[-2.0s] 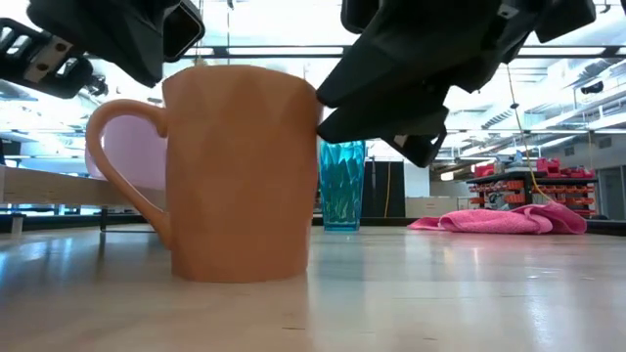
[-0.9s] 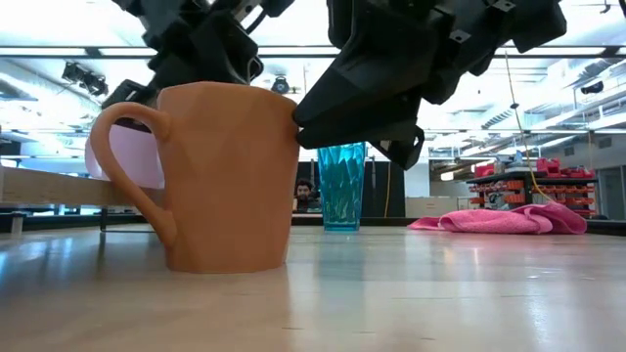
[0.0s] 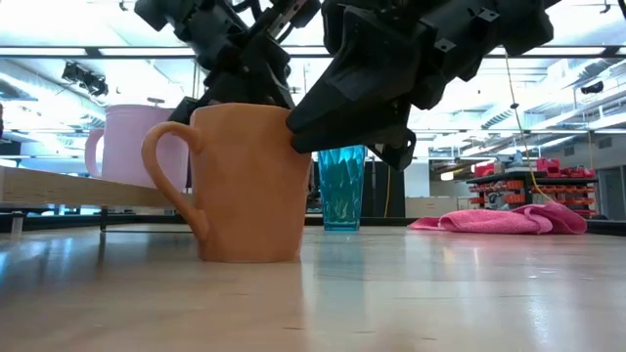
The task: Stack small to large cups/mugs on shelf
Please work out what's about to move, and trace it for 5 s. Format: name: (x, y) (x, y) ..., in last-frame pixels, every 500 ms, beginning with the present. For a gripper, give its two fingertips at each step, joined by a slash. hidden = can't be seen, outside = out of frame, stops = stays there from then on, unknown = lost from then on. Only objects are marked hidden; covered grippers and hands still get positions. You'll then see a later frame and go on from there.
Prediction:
orange faceted mug: (239, 181) (239, 182) (239, 182) (239, 183) (242, 183) (244, 184) (245, 183) (268, 182) (279, 181) (265, 180) (251, 180)
left gripper: (264, 143)/(271, 140) (220, 112)/(228, 109) (177, 80)/(184, 77) (155, 74)/(164, 71) (167, 105)/(177, 103) (179, 136)/(190, 135) (183, 139)/(193, 137) (210, 146)/(219, 144) (220, 149)/(228, 146) (215, 125)/(224, 122) (213, 91)/(222, 88)
right gripper: (287, 122)/(292, 144) (295, 102)/(299, 120) (303, 82)/(306, 96) (306, 79)/(308, 89) (299, 99)/(302, 109) (292, 120)/(296, 129) (303, 122)/(307, 131) (324, 107)/(324, 119) (334, 98)/(333, 112) (331, 107)/(332, 120) (333, 120)/(335, 132)

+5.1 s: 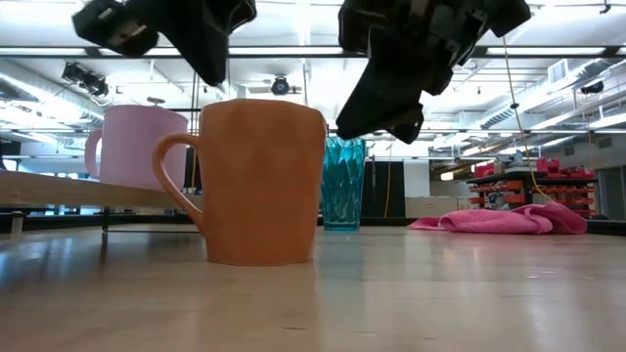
orange faceted mug: (251, 180) (251, 180) (251, 180) (252, 180) (252, 180) (245, 175) (249, 71) (89, 30) (43, 66) (34, 106) (42, 106)
left gripper: (212, 86)/(221, 83) (187, 98)/(204, 92) (201, 114)/(223, 101) (201, 126)/(220, 117) (201, 138)/(218, 134) (201, 135)/(209, 131) (201, 55)/(209, 51) outside (15, 64)/(24, 61) (13, 88)/(22, 85) (23, 87)/(33, 84)
right gripper: (336, 122)/(338, 134) (336, 126)/(338, 143) (340, 129)/(342, 146) (351, 129)/(353, 145) (363, 128)/(364, 145) (380, 116)/(380, 134) (396, 50)/(394, 70) (404, 47)/(398, 70) stops

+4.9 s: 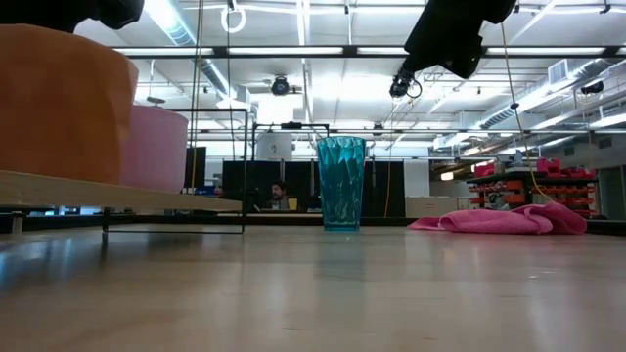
orange faceted mug: (44, 106) (36, 106) stops
left gripper: (24, 88)/(34, 85) (18, 85)/(30, 82) (12, 81)/(30, 77) (13, 76)/(43, 69) (31, 83)/(64, 74) (52, 105)/(80, 98) (59, 122)/(83, 117) (72, 130)/(91, 125) (86, 137)/(100, 133) (88, 139)/(101, 135) (44, 122)/(59, 117)
right gripper: (405, 49)/(398, 73) (405, 49)/(398, 73) (405, 49)/(398, 73) (372, 33)/(369, 55) (315, 42)/(317, 56) (268, 91)/(271, 98) (206, 103)/(210, 110) (193, 118)/(198, 126) (180, 134)/(185, 141) (186, 140)/(191, 147) (172, 138)/(178, 147)

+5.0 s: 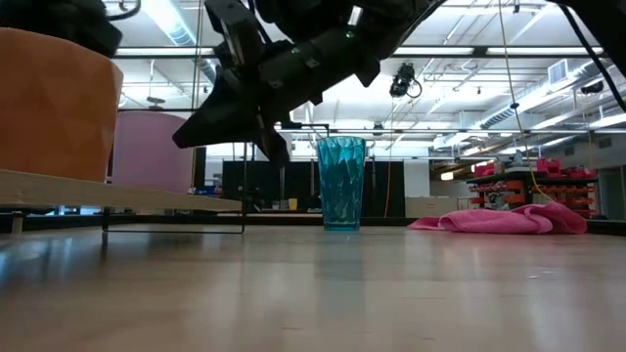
orange faceted mug: (31, 106) (31, 106) (31, 106) (36, 106) (47, 107) (58, 109) (65, 110) stops
left gripper: (44, 122)/(59, 117) (20, 113)/(34, 108) (5, 110)/(20, 105) (9, 114)/(23, 109) (17, 115)/(29, 111) (19, 116)/(32, 112) (21, 117)/(34, 113) (23, 96)/(37, 91) (24, 68)/(41, 63) (78, 64)/(91, 59) (132, 59)/(142, 55)
right gripper: (172, 138)/(178, 147) (167, 130)/(173, 140) (157, 115)/(163, 127) (143, 96)/(149, 108) (136, 83)/(142, 95) (140, 90)/(146, 101) (147, 101)/(152, 113) (149, 104)/(154, 115) (150, 104)/(155, 115) (154, 94)/(159, 105) (157, 83)/(163, 95)

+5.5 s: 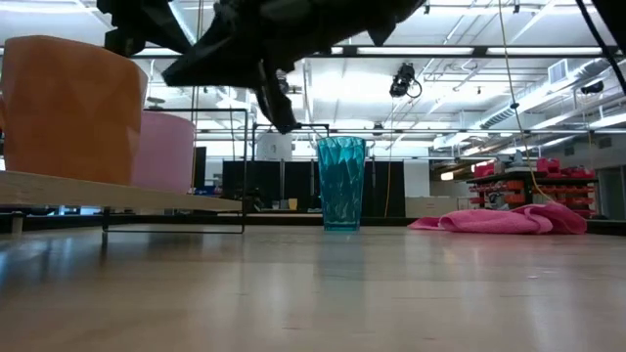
left gripper: (186, 55)/(192, 51) (181, 58)/(187, 54) (176, 61)/(182, 56) (181, 64)/(187, 59) (189, 66)/(195, 62) (191, 77)/(197, 72) (193, 87)/(199, 82) (196, 97)/(202, 93) stops
right gripper: (161, 73)/(166, 85) (150, 82)/(156, 94) (138, 91)/(145, 103) (198, 61)/(204, 70) (276, 22)/(280, 27) (302, 63)/(306, 66) (327, 104)/(333, 104) (353, 145)/(359, 142) (356, 150)/(364, 147) (359, 155)/(369, 153) (356, 155)/(367, 154)

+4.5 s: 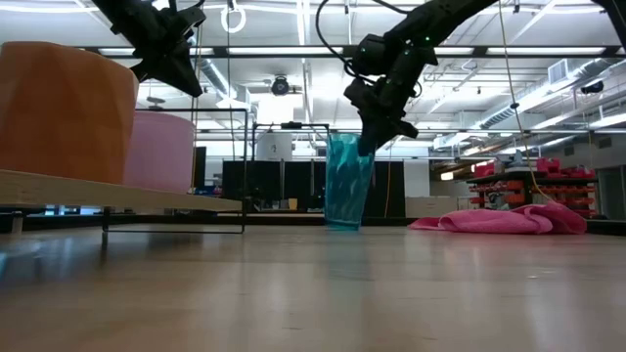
tall teal tumbler: (347, 181) (348, 181) (348, 180) (333, 74) (347, 1) (363, 10) (322, 59) (315, 93) (326, 113) (331, 122) (313, 122)
left gripper: (196, 97)/(202, 93) (196, 97)/(202, 93) (196, 97)/(202, 93) (192, 101)/(197, 97) (192, 101)/(197, 97) (192, 101)/(197, 97) (192, 101)/(197, 97) (189, 102)/(195, 98) (187, 103)/(193, 99) (186, 104)/(192, 100) (212, 72)/(217, 67)
right gripper: (359, 155)/(369, 153) (356, 155)/(367, 154) (363, 155)/(371, 155) (355, 62)/(362, 63) outside outside (333, 16)/(350, 10) (305, 34)/(332, 30) (307, 55)/(337, 46) (313, 61)/(342, 51) (299, 68)/(347, 44)

